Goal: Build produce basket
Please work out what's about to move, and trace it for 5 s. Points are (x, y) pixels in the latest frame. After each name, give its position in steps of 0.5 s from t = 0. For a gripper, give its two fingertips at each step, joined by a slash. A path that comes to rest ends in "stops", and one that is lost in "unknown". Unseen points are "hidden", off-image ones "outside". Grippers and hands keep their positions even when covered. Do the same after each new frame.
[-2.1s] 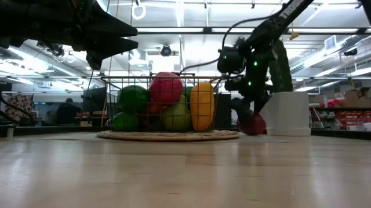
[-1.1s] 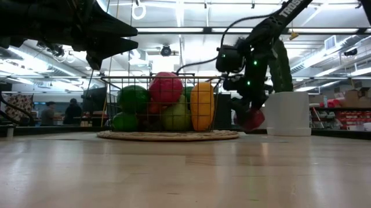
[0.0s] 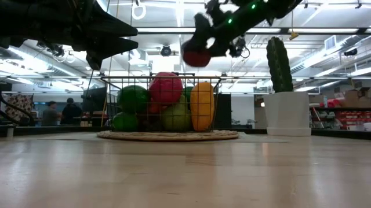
dark red round fruit: (196, 54) (187, 73) (187, 73) (188, 72) (190, 79) (188, 90) stops
robot's right gripper: (187, 48)/(200, 55) (177, 70)/(191, 75) (176, 71)/(192, 74) (179, 72)/(193, 70) (180, 76)/(193, 75) (180, 78)/(193, 78) (180, 69)/(194, 66) (180, 59)/(194, 60) (182, 77)/(195, 81) (189, 53)/(201, 56) (233, 56)/(240, 65)

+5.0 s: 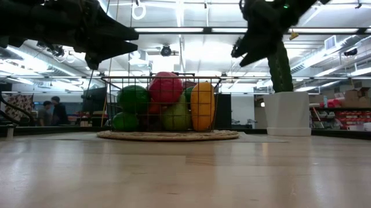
robot's left gripper: (137, 48)/(138, 37) (136, 50)/(138, 41) (130, 22)/(137, 18) (125, 22)/(133, 21) (174, 41)/(179, 35) (134, 61)/(137, 59) (112, 73)/(114, 72) (105, 89)/(106, 88) (116, 84)/(117, 84) (121, 67)/(121, 66) (124, 47)/(125, 47)
robot's right gripper: (233, 56)/(240, 65) (233, 54)/(236, 67) (234, 38)/(239, 47) (233, 47)/(239, 54) (232, 39)/(239, 47) (232, 54)/(240, 58) (232, 53)/(240, 56) (231, 53)/(240, 58) (231, 53)/(240, 58) (232, 57)/(242, 61) (231, 40)/(237, 52)

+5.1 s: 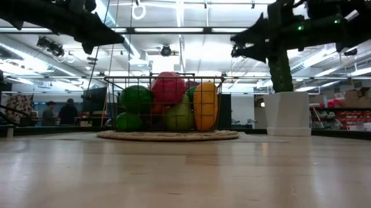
robot's left gripper: (124, 42)/(124, 42) (127, 31)/(127, 31) (125, 42)/(125, 42) (113, 37)/(113, 36) (109, 42)/(109, 42) (106, 30)/(106, 29) (103, 23)/(102, 22) (103, 23)/(102, 23) (103, 34)/(103, 34) (100, 58)/(100, 58) (100, 57)/(100, 56)
robot's right gripper: (231, 38)/(235, 51) (230, 33)/(231, 49) (243, 44)/(243, 50) (255, 49)/(254, 50) (267, 40)/(266, 40) (272, 38)/(272, 38) (275, 35)/(274, 36) (279, 58)/(279, 58) (285, 57)/(285, 58) stops

